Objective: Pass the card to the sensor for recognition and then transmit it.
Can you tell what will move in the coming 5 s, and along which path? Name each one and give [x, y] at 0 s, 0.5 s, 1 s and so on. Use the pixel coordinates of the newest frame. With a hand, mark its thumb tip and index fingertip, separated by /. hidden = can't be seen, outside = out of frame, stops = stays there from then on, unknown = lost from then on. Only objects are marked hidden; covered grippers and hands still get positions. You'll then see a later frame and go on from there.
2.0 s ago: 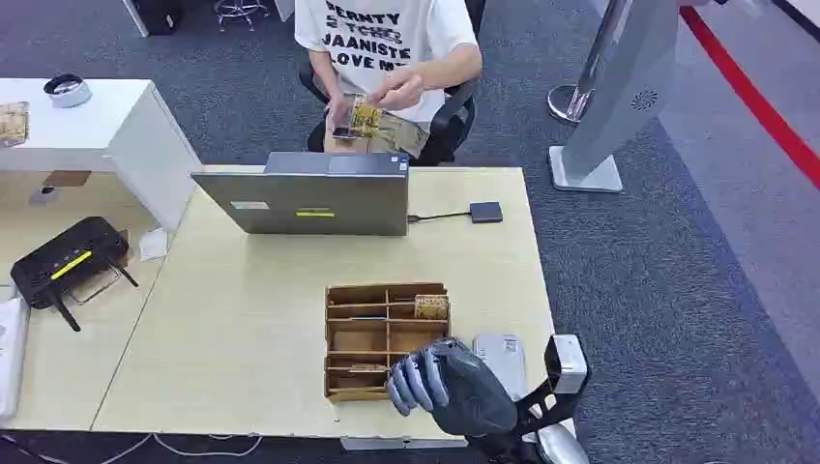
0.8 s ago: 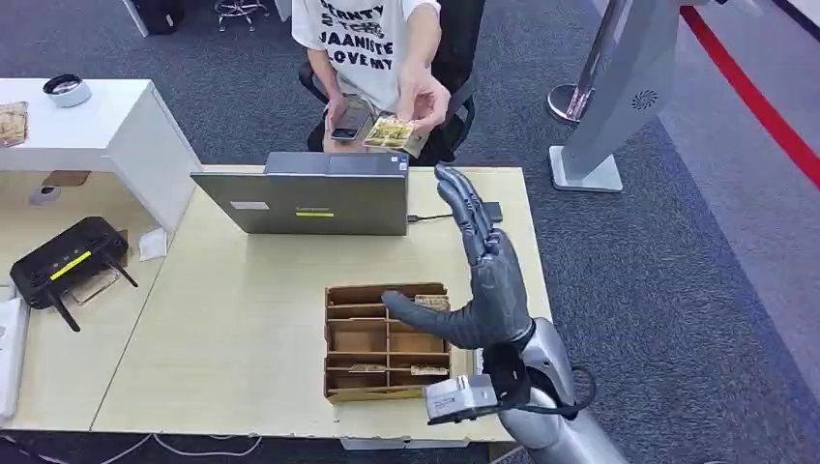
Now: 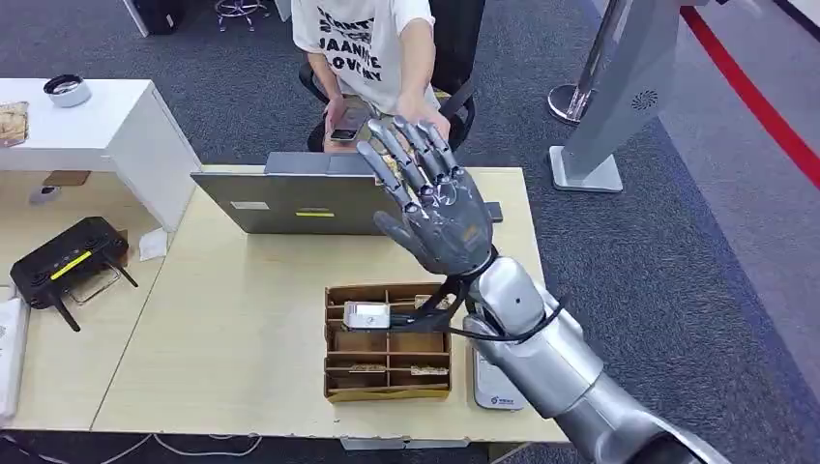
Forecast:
gold patterned card: [395, 167] [395, 178] [389, 195] [384, 212] [426, 243] [479, 278] [509, 302] [509, 308] [512, 317] [510, 327] [505, 332]
robot hand: [377, 218]/[360, 145] [391, 183]/[374, 155] [389, 198]/[383, 171] [387, 212]/[393, 188] [431, 242]/[441, 223] [487, 275]/[498, 263] [518, 297]/[530, 288] [512, 302]/[527, 292] [515, 313]/[528, 297] [513, 321]/[524, 305] [510, 326]/[519, 307]
human hand on the right: [404, 144]/[420, 149] [397, 149]/[415, 154] [393, 133]/[405, 139] [388, 117]/[394, 125] [380, 123]/[381, 131] [371, 133]/[367, 143] [365, 140]/[357, 150] [355, 129]/[351, 142] [346, 141]/[350, 165] [346, 141]/[349, 162] [347, 140]/[350, 156]

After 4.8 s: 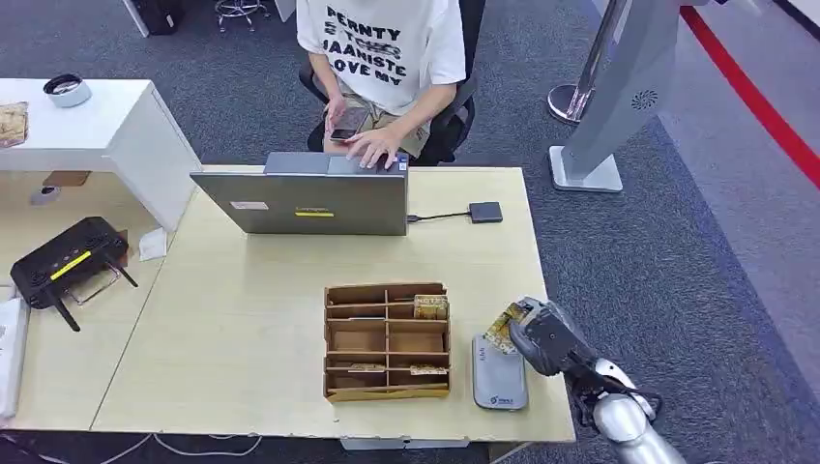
gold patterned card: [507, 328] [501, 338] [495, 348] [489, 358] [490, 357] [493, 357] stops
robot hand: [512, 323]/[523, 304] [507, 332]/[514, 313] [501, 340]/[506, 322] [495, 349]/[497, 331] [495, 348]/[498, 330] [496, 348]/[499, 329] [497, 349]/[502, 330] stops
human hand on the right: [346, 141]/[348, 158] [350, 138]/[351, 153] [354, 135]/[354, 148] [357, 132]/[357, 144] [358, 144]/[354, 153] stops

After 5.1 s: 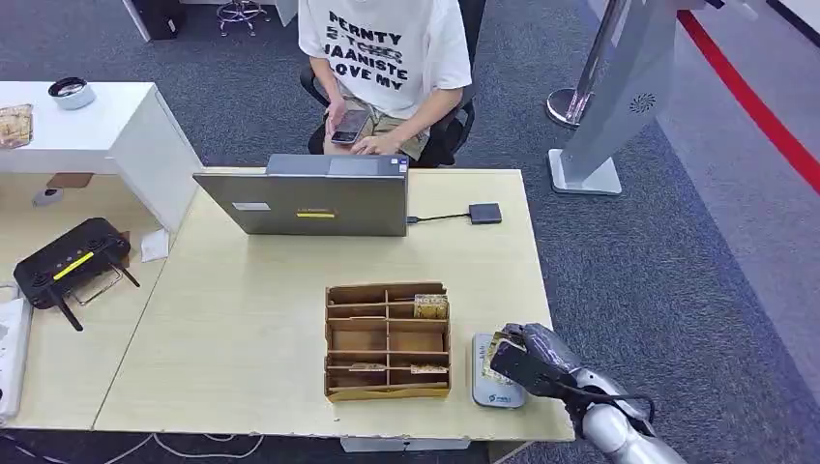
gold patterned card: [498, 359] [501, 350] [503, 340] [526, 315] [578, 266] [525, 214] [446, 160] [398, 128] hidden hidden hidden
robot hand: [501, 350]/[506, 331] [504, 342]/[512, 324] [507, 333]/[517, 317] [531, 311]/[544, 298] [586, 266]/[604, 261] [526, 221]/[539, 213] [438, 175]/[443, 162] [378, 153]/[377, 138] [363, 171]/[365, 147] [360, 199]/[390, 126] [388, 244]/[398, 144]
human hand on the right: [356, 144]/[350, 153] [357, 143]/[350, 152] [357, 143]/[351, 152] [358, 142]/[351, 151] [359, 142]/[352, 151] [369, 133]/[375, 142] [383, 121]/[403, 130] [387, 113]/[413, 126] [386, 114]/[406, 135] [421, 132]/[438, 150] [443, 152]/[454, 164]

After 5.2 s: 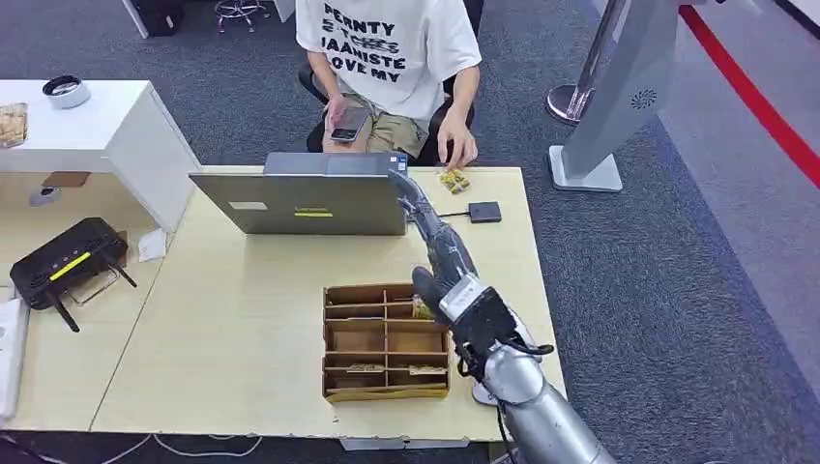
robot hand: [418, 272]/[391, 174] [416, 364]/[343, 320] [498, 369]/[345, 347] [492, 382]/[340, 357] [458, 395]/[347, 342] [409, 403]/[365, 309] [376, 395]/[369, 296] [372, 366]/[359, 320] [384, 362]/[373, 343] [383, 389]/[368, 324] [388, 387]/[374, 340]
human hand on the right: [443, 160]/[451, 169] [438, 163]/[447, 170] [429, 165]/[446, 174] [428, 165]/[445, 175] [389, 160]/[403, 174] [327, 152]/[334, 171] [293, 151]/[293, 170] [301, 158]/[295, 172] [301, 159]/[295, 173] [301, 159]/[296, 173] [305, 150]/[298, 164]

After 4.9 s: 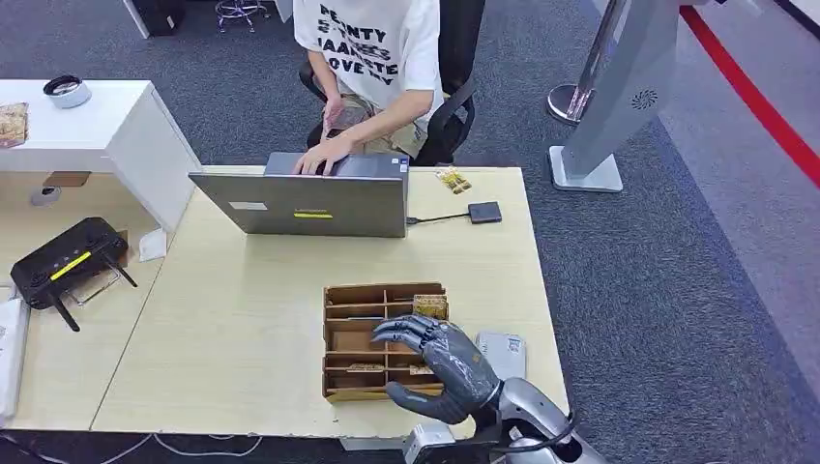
robot hand: [387, 386]/[373, 338] [391, 390]/[378, 344] [395, 394]/[382, 350] [400, 397]/[387, 356] [405, 393]/[393, 356] [410, 389]/[399, 355] [413, 384]/[405, 360] [415, 378]/[412, 366] [417, 375]/[417, 368] [418, 374]/[417, 366] [422, 363]/[420, 355]
human hand on the left: [331, 121]/[324, 131] [333, 120]/[325, 130] [335, 120]/[327, 130] [337, 119]/[328, 129] [336, 120]/[328, 129] [335, 120]/[328, 129] [334, 121]/[328, 129] [334, 121]/[327, 129] [345, 123]/[328, 129] [348, 121]/[328, 129] [351, 119]/[328, 129]
human hand on the right: [301, 159]/[295, 173] [321, 115]/[312, 128] [340, 72]/[329, 83] [360, 28]/[346, 38] [358, 26]/[355, 23] [355, 24]/[363, 8] stops

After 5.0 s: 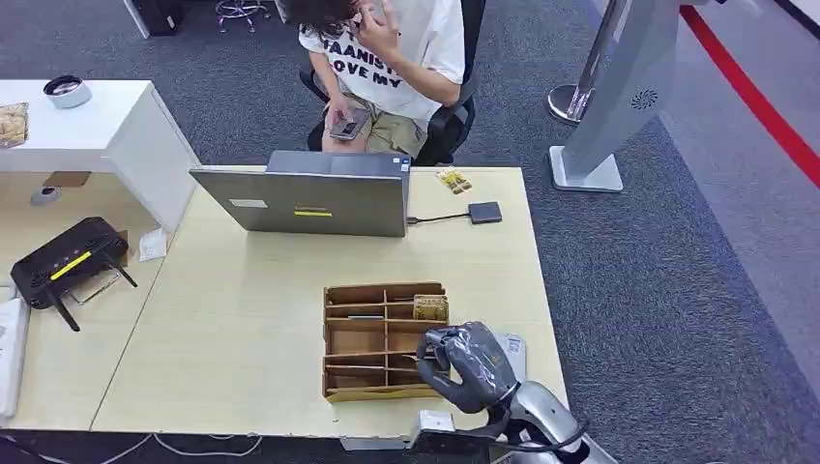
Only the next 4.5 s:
gold hotel card: [425, 359] [422, 336] [434, 309] [436, 286] [439, 248] [433, 211] [419, 177] [411, 160] [409, 152] [406, 145]
robot hand: [422, 363]/[420, 355] [436, 343]/[437, 336] [455, 319]/[456, 313] [455, 295]/[458, 289] [456, 260]/[458, 254] [450, 223]/[451, 217] [433, 186]/[435, 179] [423, 166]/[424, 159] [417, 159]/[418, 151] [411, 151]/[413, 142]
human hand on the left: [351, 119]/[328, 129] [352, 119]/[328, 129] [356, 117]/[328, 129] [351, 119]/[328, 129] [340, 119]/[328, 130] stops
human hand on the right: [355, 23]/[364, 5] [355, 23]/[364, 5] [355, 23]/[364, 5] [355, 23]/[364, 5] [355, 24]/[363, 7] [359, 25]/[363, 15] [365, 23]/[363, 30] [377, 48]/[376, 60] [392, 90]/[398, 99] [407, 133]/[420, 138]

